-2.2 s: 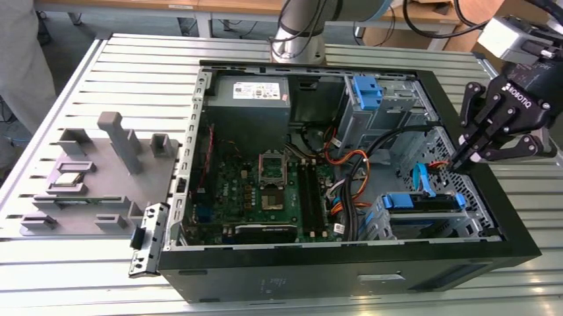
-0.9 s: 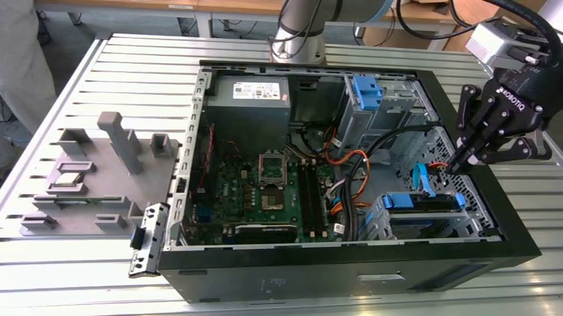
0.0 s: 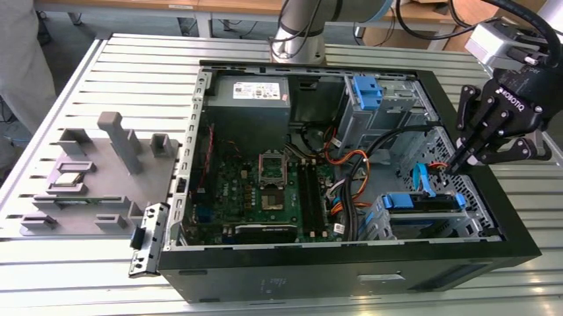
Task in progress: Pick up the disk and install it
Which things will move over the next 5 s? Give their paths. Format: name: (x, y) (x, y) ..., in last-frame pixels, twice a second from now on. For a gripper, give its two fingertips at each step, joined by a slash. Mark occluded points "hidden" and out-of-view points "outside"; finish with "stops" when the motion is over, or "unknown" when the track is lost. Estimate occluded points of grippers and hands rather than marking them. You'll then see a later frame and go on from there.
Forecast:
black power connector with orange wires: (449, 170) (448, 174) (447, 178) (448, 181) (447, 183) (445, 186) (444, 188) (443, 189) stops
gripper: (459, 165)/(461, 169) (457, 168)/(460, 172) (458, 171)/(461, 175) (460, 174)/(463, 178) (458, 178)/(461, 182) (456, 182)/(458, 186) (454, 184)/(457, 188) stops

